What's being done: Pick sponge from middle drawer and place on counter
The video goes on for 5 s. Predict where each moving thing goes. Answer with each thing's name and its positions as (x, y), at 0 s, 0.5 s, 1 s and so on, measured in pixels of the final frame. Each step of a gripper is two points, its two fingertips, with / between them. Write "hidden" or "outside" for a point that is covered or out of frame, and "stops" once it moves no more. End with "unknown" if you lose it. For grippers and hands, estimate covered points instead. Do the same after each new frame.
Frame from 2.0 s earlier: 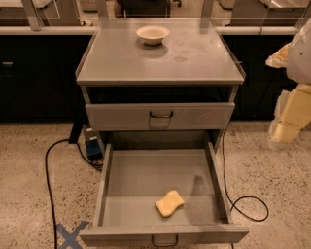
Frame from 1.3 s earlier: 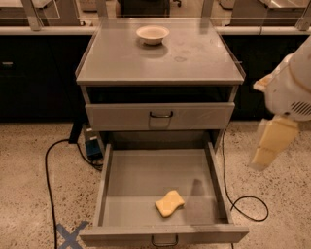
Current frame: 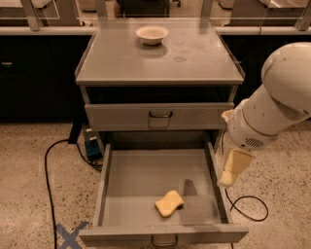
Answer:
robot gripper with yellow fingers: (223, 185)/(223, 115) (203, 190)/(197, 128) (188, 196)/(180, 140) (176, 198)/(171, 147) (176, 203)/(171, 152) (173, 212)/(170, 164) (168, 218)/(166, 174) (167, 217)/(164, 174) (165, 216)/(162, 173) (165, 220)/(163, 178) (165, 223)/(163, 181)

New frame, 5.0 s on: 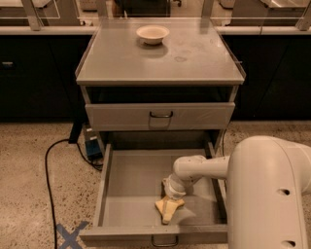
yellow sponge: (169, 203) (170, 202) (170, 200) (172, 198) (172, 179) (171, 144) (170, 131) (170, 111) (171, 86) (170, 72) (169, 57)
robot gripper with yellow fingers: (165, 223)/(163, 181) (164, 216)/(162, 188) (164, 213)/(162, 192) (166, 209)/(164, 190) (165, 190)/(163, 172) (164, 155)/(161, 137) (163, 143)/(159, 124) (164, 122)/(158, 104) (166, 96)/(159, 76) (164, 82)/(157, 62) (162, 68)/(155, 47)

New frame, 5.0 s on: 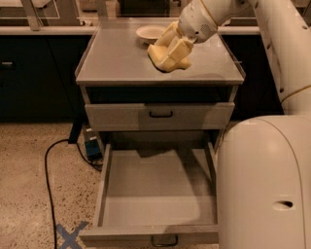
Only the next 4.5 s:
yellow sponge: (169, 57) (162, 57) (159, 60) (161, 61) (165, 58) (177, 58) (189, 58) (190, 57) stops
robot gripper with yellow fingers: (162, 68)/(155, 47) (156, 68)/(150, 47) (153, 71)/(148, 51) (154, 71)/(151, 53) (157, 68)/(155, 50) (168, 67)/(168, 50) (178, 66)/(182, 51) (179, 66)/(184, 50) (179, 66)/(187, 48) (178, 66)/(190, 47)

